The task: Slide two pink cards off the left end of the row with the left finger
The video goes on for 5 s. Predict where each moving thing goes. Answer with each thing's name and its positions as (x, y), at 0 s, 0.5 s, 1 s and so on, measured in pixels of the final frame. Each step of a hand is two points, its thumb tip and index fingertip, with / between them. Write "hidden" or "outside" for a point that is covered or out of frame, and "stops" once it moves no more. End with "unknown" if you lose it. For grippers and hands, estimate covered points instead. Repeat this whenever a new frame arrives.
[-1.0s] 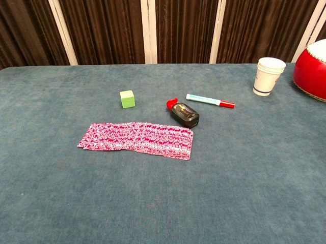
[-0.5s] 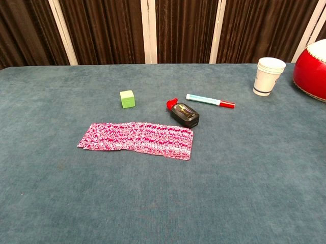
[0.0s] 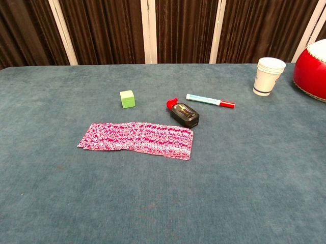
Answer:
pink patterned playing card: (95, 135) (95, 135) (95, 135) (95, 135) (95, 135) (95, 135) (95, 135) (91, 134) (75, 134) (52, 135) (43, 135)
left robot hand with orange fingertip: outside outside outside (1, 126)/(37, 113) (36, 134)/(67, 124) (58, 138)/(86, 128) (69, 139)/(95, 130) (68, 144)/(94, 134) (51, 145)/(78, 134) (23, 141)/(52, 130) (13, 122)/(46, 112)

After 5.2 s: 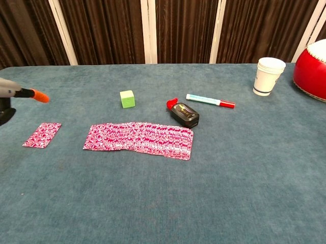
pink patterned playing card: (98, 137) (98, 137) (98, 137) (99, 135) (102, 129) (96, 121) (94, 112) (99, 105) (102, 104) stops
left robot hand with orange fingertip: (14, 110)/(48, 101) (52, 126)/(81, 118) (69, 136)/(95, 128) (75, 138)/(99, 130) (78, 136)/(100, 126) (74, 127)/(95, 119) (75, 117)/(93, 110) (83, 110)/(99, 103) (61, 103)/(86, 87) (30, 93)/(59, 66) (0, 74)/(4, 44)

